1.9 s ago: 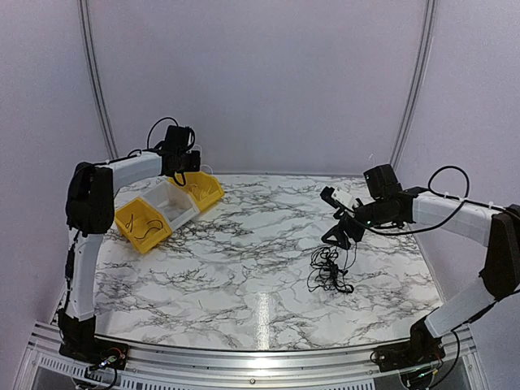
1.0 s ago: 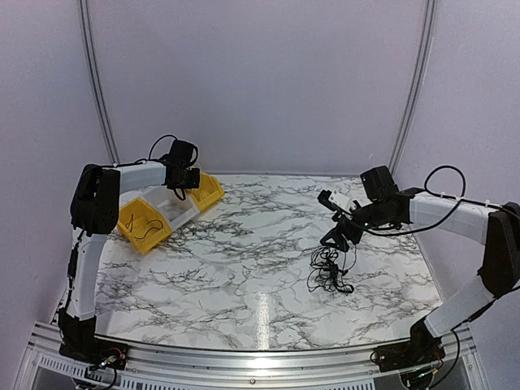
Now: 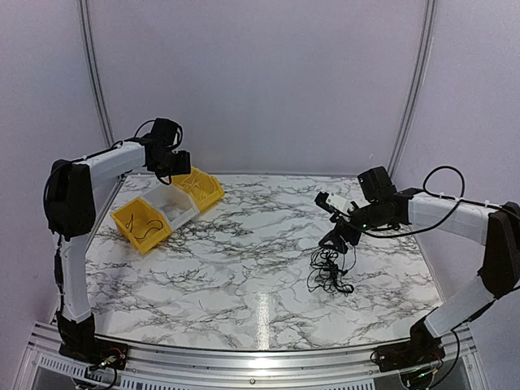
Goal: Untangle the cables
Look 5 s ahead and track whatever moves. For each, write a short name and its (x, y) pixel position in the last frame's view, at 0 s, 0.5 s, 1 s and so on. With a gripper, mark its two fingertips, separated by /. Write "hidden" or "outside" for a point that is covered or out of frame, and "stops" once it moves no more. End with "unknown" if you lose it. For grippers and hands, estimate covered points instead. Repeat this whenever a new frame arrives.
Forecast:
thin black cable: (328, 267) (328, 263) (327, 259) (324, 256) (315, 255) (323, 250) (314, 236) (301, 243) (298, 243) (296, 244) (293, 245)
thin black cable: (327, 265) (326, 262) (326, 260) (324, 259) (315, 256) (322, 251) (314, 237) (302, 243) (299, 245) (297, 245) (294, 246)
long thin black cable: (330, 271) (329, 266) (328, 258) (324, 254) (312, 251) (323, 253) (320, 259) (302, 269) (279, 267) (274, 268) (270, 269)
thick black cable: (334, 275) (336, 273) (338, 266) (335, 263) (328, 254) (328, 239) (304, 225) (292, 238) (287, 239) (284, 241) (281, 242)
robot's left gripper: (173, 170)/(190, 168) (249, 203)/(265, 212) (302, 241)/(322, 253) (318, 230)/(318, 230) (296, 225)/(297, 225) (326, 232)/(326, 232) (330, 259)/(330, 259) (294, 283)/(294, 283) (250, 279)/(250, 279) (237, 287)/(238, 287) (234, 285)/(235, 285)
robot's right gripper: (320, 245)/(331, 221) (322, 232)/(333, 208) (313, 214)/(324, 195) (313, 218)/(326, 198) (315, 227)/(331, 204) (312, 216)/(330, 197) (300, 202)/(317, 187) (303, 198)/(319, 182) (312, 231)/(319, 218) (298, 230)/(305, 219) (295, 231)/(300, 221)

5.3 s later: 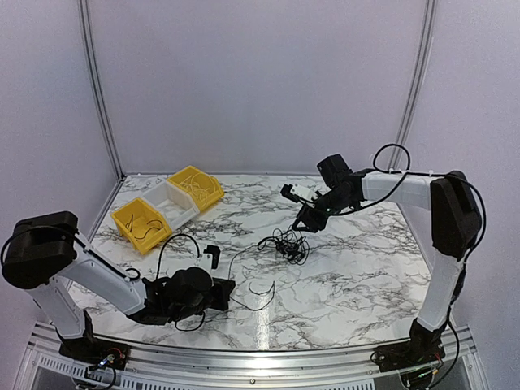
thin black cable: (292, 245) (288, 241) (259, 216) (269, 221) (274, 244) (270, 254) (270, 257) (270, 257) (270, 257) (270, 257) (268, 245)
thin black cable: (292, 246) (288, 242) (259, 218) (268, 224) (269, 243) (262, 250) (262, 252) (262, 253) (262, 253) (262, 253) (265, 242)
long thin black cable: (267, 269) (261, 265) (243, 236) (246, 237) (247, 261) (243, 270) (243, 271) (243, 271) (243, 271) (243, 271) (239, 268)
thick black cable: (279, 244) (276, 240) (251, 213) (265, 212) (266, 242) (256, 256) (254, 258) (254, 258) (254, 258) (254, 257) (255, 243)
robot's left gripper: (233, 284)/(234, 284) (226, 278)/(226, 278) (188, 292)/(188, 292) (175, 287)/(175, 287) (180, 267)/(181, 267) (170, 265)/(189, 266) (206, 251)/(225, 254) (245, 252)/(261, 257) (244, 246)/(251, 247) (249, 244)/(255, 246) (247, 253)/(247, 253)
robot's right gripper: (294, 228)/(298, 219) (297, 227)/(297, 227) (328, 145)/(328, 145) (351, 148)/(351, 148) (322, 200)/(329, 191) (277, 220)/(281, 205) (262, 253)/(265, 238) (264, 246)/(264, 245) (265, 245)/(265, 245) (265, 245)/(265, 244) (270, 230)/(270, 230)

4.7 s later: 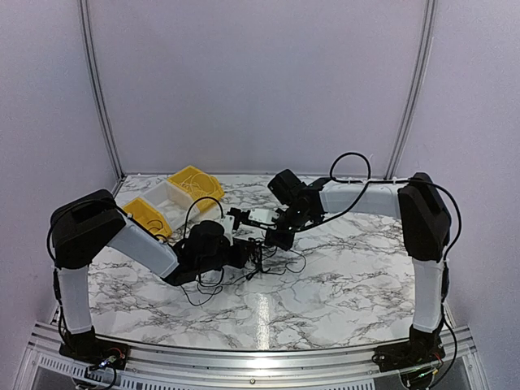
thin black cable: (270, 257) (267, 239) (309, 168) (287, 214) (267, 242) (266, 242) (262, 241) (262, 245) (230, 233) (190, 174) (143, 123)
thin black cable: (262, 253) (266, 236) (309, 169) (288, 216) (267, 246) (267, 247) (267, 247) (269, 253) (251, 255) (258, 249) (262, 249)
long thin black cable: (243, 271) (237, 267) (260, 236) (258, 274) (249, 291) (249, 291) (249, 291) (249, 292) (239, 294) (244, 290) (247, 288)
thick black cable: (254, 257) (256, 236) (302, 183) (283, 230) (261, 258) (260, 258) (260, 258) (261, 260) (243, 259) (245, 254) (248, 253)
robot's left gripper: (250, 245)/(255, 246) (240, 256)/(240, 256) (219, 266)/(219, 266) (206, 234)/(217, 236) (245, 215)/(260, 221) (253, 230)/(259, 234) (242, 231)/(247, 234) (249, 230)/(250, 231) (212, 223)/(212, 223) (148, 129)/(149, 129) (99, 31)/(99, 31)
robot's right gripper: (266, 244)/(267, 244) (275, 217)/(275, 216) (318, 132)/(318, 132) (302, 170)/(302, 170) (270, 215)/(270, 214) (268, 217)/(268, 217) (268, 218)/(268, 217) (265, 228)/(268, 212) (258, 267)/(262, 252) (263, 255)/(267, 246) (265, 253)/(271, 243)

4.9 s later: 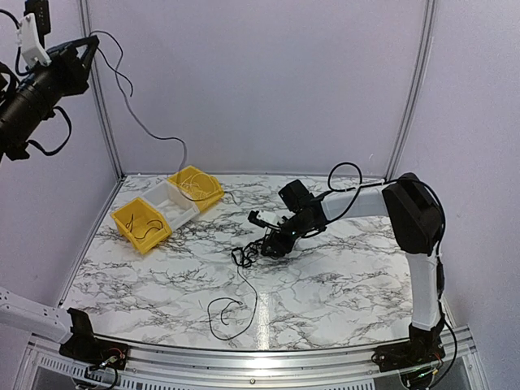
thin black cable: (149, 124) (105, 111) (199, 150) (159, 159) (177, 161) (162, 179) (166, 200) (174, 208) (177, 213) stops
thin black cable: (262, 249) (262, 248) (270, 241) (275, 238) stops
robot's left gripper: (99, 40)/(99, 40) outside (158, 68)/(158, 68) (157, 83)/(158, 83) (144, 92)/(144, 92) (132, 115)/(132, 115) (149, 157)/(149, 157) (157, 181)/(163, 181) (169, 187)/(182, 186) (172, 208)/(186, 216) (172, 208)/(184, 218)
robot's right gripper: (265, 253)/(271, 243) (266, 251)/(272, 240) (276, 241)/(287, 220) (295, 248)/(303, 222) (295, 248)/(303, 221) (295, 252)/(303, 226) (295, 255)/(303, 229) (295, 258)/(302, 233) (296, 261)/(303, 235) stops

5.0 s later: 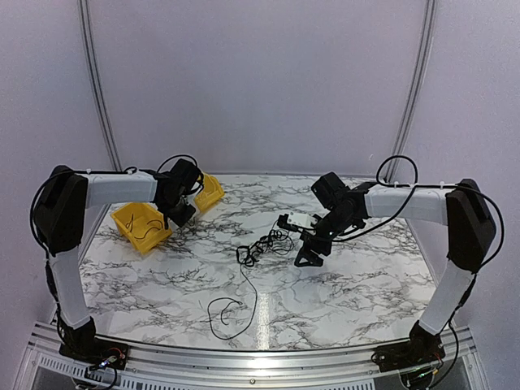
thin black cable: (177, 214) (177, 214) (177, 214) (177, 214) (177, 214) (177, 212) (175, 206) (172, 201) (168, 201) (170, 207) (171, 208)
robot's left gripper: (172, 209)/(184, 218) (173, 213)/(180, 220) (176, 213)/(176, 213) (165, 196)/(175, 203) (169, 212)/(177, 219) (174, 217)/(175, 218) (168, 205)/(168, 205) (156, 203)/(157, 203) (150, 195)/(150, 195) (154, 196)/(163, 200) (181, 178)/(195, 187)
robot's right gripper: (297, 264)/(302, 239) (296, 265)/(302, 239) (297, 265)/(303, 240) (297, 267)/(302, 242) (297, 268)/(303, 243) (297, 268)/(303, 243) (297, 269)/(303, 244) (297, 270)/(302, 246) (297, 271)/(302, 247) (297, 271)/(302, 247) (301, 219)/(312, 199)

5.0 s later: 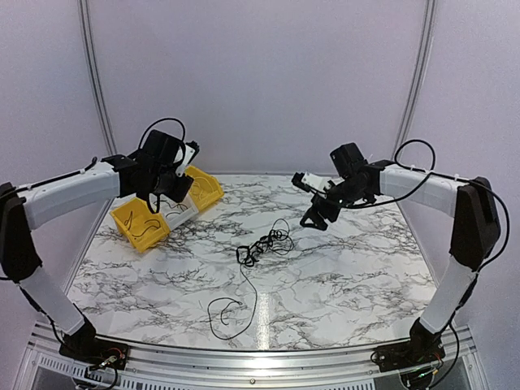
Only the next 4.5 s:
thin black cable: (275, 238) (275, 238) (275, 238) (274, 239) (274, 239) (272, 231) (264, 213) (262, 145) (285, 169) (282, 191)
robot's left gripper: (174, 179)/(188, 188) (205, 220)/(222, 225) (218, 222)/(236, 224) (229, 216)/(246, 217) (231, 218)/(247, 219) (249, 221)/(264, 221) (261, 220)/(273, 220) (257, 232)/(267, 230) (247, 233)/(258, 232) (222, 190)/(239, 191)
robot's right gripper: (301, 225)/(312, 203) (280, 223)/(288, 212) (279, 220)/(283, 216) (276, 223)/(282, 216) (276, 227)/(280, 223) (273, 214)/(273, 214) (259, 192)/(259, 192) (284, 104)/(284, 104) (300, 109)/(299, 109) (293, 149)/(293, 149)

